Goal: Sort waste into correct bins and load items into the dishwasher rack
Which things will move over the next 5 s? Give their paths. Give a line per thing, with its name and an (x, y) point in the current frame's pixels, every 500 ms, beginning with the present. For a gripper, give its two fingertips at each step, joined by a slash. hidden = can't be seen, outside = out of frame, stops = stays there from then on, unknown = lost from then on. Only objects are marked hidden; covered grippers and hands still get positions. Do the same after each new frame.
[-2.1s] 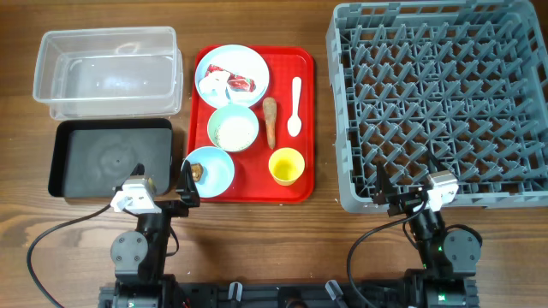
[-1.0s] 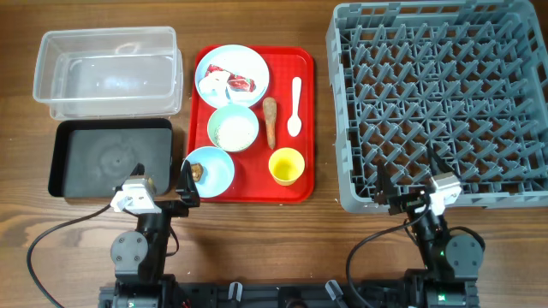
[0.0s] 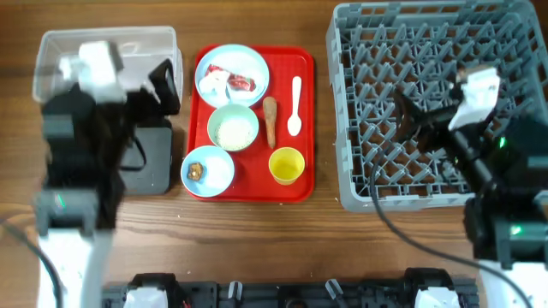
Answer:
red wrapper: (232, 79) (232, 79) (232, 79) (232, 79) (233, 80) (215, 76) (136, 55) (129, 79) stops
crumpled white napkin: (221, 86) (221, 86) (221, 86) (221, 86) (221, 87) (208, 79) (140, 54) (121, 80) stops
green bowl: (233, 128) (233, 128) (233, 128) (233, 128) (233, 128) (233, 128) (233, 128) (233, 128) (233, 128) (232, 129) (221, 129)
white rice: (234, 133) (234, 133) (234, 133) (234, 133) (234, 133) (234, 133) (234, 133) (234, 133) (234, 133) (233, 134) (222, 138)
robot's left gripper: (118, 69)/(170, 63) (225, 51)/(263, 50) (228, 79)/(261, 66) (219, 72)/(255, 56) (227, 85)/(248, 76) (228, 66)/(228, 66) (111, 48)/(117, 42) (100, 65)/(133, 37) (213, 102)/(253, 103) (242, 133)/(262, 135) (251, 133)/(251, 133)
robot's right gripper: (395, 93)/(448, 78) (373, 91)/(414, 83) (369, 95)/(408, 90) (368, 95)/(407, 91) (368, 95)/(407, 91) stops

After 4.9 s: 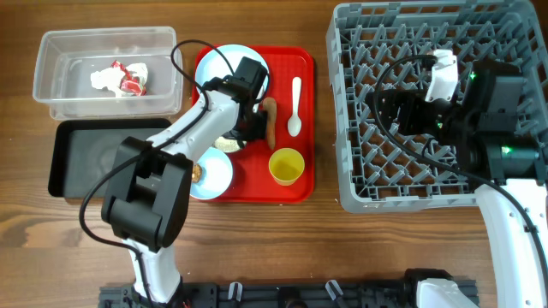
green bowl: (227, 129) (195, 131) (164, 132) (132, 133) (141, 129) (150, 126) (172, 109) (234, 117) (233, 128) hidden hidden
white rice: (229, 136) (194, 144) (160, 151) (125, 159) stops
robot's left gripper: (251, 135)/(253, 135) (263, 110)/(263, 110) (174, 97)/(174, 97) (130, 118)/(130, 118) (109, 110)/(109, 110) (106, 110)/(106, 110) (170, 89)/(170, 89) (262, 114)/(263, 114) (244, 128)/(268, 132) (221, 171)/(242, 172) (230, 178)/(230, 178)

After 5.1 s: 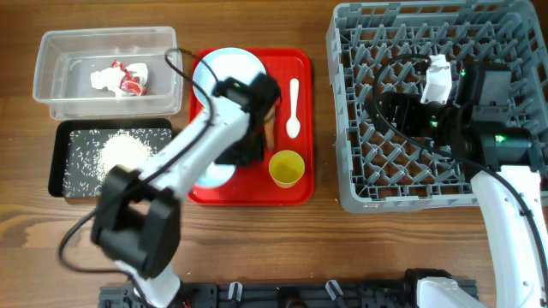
light blue bowl: (211, 163) (131, 142) (87, 135) (86, 130) (138, 132) (199, 159) (212, 174) stops
brown food scrap: hidden (99, 143) hidden hidden (83, 167) stops
yellow cup: (286, 169) (286, 169) (286, 169) (286, 169) (286, 169) (286, 169) (286, 169) (287, 166) (290, 144) (292, 85) (303, 85)
robot's left gripper: (235, 162)/(235, 162) (143, 112)/(143, 112) (76, 127)/(76, 127) (62, 120)/(62, 120) (139, 101)/(139, 101) (229, 168)/(229, 168) (226, 174)/(241, 173) (262, 152)/(278, 155) (280, 153)/(280, 153) (282, 90)/(282, 90) (282, 92)/(282, 92)
robot's right gripper: (366, 104)/(403, 106) (366, 104)/(403, 106) (366, 104)/(403, 106) (366, 104)/(403, 106) (366, 104)/(403, 106) (366, 103)/(403, 105) (366, 103)/(403, 105) (366, 103)/(403, 105) (365, 99)/(401, 101) (313, 86)/(328, 64) (291, 103)/(292, 78)

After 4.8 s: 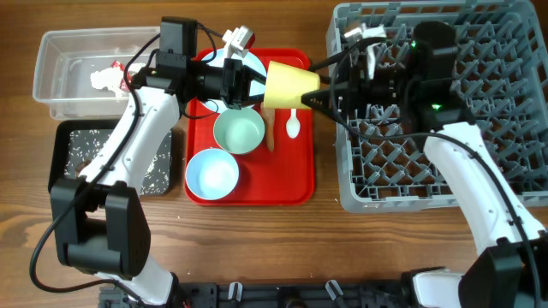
green bowl: (239, 130) (239, 130) (239, 130) (239, 130) (239, 130) (239, 130) (239, 130) (239, 130) (236, 130) (260, 93) (349, 23)
yellow cup: (291, 86) (320, 85) (349, 85) (388, 125) (401, 154) (398, 163) stops
robot's left gripper: (282, 91)/(282, 91) (281, 93)/(281, 91) (281, 91)/(282, 88) (234, 107)/(246, 100) (224, 108)/(238, 101) (224, 108)/(238, 101) (228, 111)/(243, 107) (138, 110)/(151, 98) (127, 119)/(142, 104) (120, 127)/(149, 96) (119, 127)/(149, 96)
robot's right gripper: (302, 99)/(305, 73) (290, 98)/(291, 79) (352, 77)/(361, 75) (400, 121)/(429, 126) (391, 145)/(417, 151) (386, 134)/(419, 142) (322, 77)/(351, 77) (252, 122)/(267, 122) (254, 130)/(257, 131) (283, 83)/(283, 83) (415, 1)/(416, 1)

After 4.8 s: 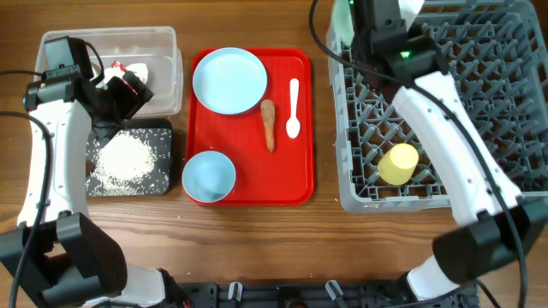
green bowl: (346, 19) (355, 28) (364, 37) (365, 47) (356, 56) (356, 59) (356, 60) hidden (356, 60) stops
light blue bowl: (209, 176) (209, 176) (209, 176) (209, 176) (209, 176) (212, 169) (265, 141) (394, 82) (402, 88) (394, 87) (395, 85)
robot's right gripper: (396, 24)/(397, 24) (405, 9)/(406, 9) (384, 22)/(385, 21) (330, 41)/(352, 17) (239, 105)/(267, 87) (223, 165)/(239, 160) (256, 141)/(256, 141) (430, 65)/(430, 65) (410, 82)/(410, 82) (403, 82)/(403, 82) (408, 79)/(408, 79)

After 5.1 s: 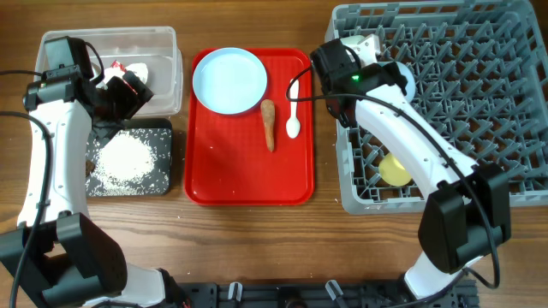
light blue bowl: (395, 85) (373, 118) (368, 126) stops
light blue plate: (230, 80) (230, 80) (230, 80) (230, 80) (226, 84) (229, 67) (332, 15) (381, 50) (412, 70) stops
robot's right gripper: (403, 81)/(403, 81) (340, 111)/(371, 85) (230, 84)/(268, 61) (245, 75)/(279, 76) (253, 86)/(266, 88) (265, 82)/(265, 82) (405, 10)/(405, 10) (462, 29)/(462, 29) (401, 48)/(441, 21) (308, 38)/(345, 34) (288, 109)/(311, 107)

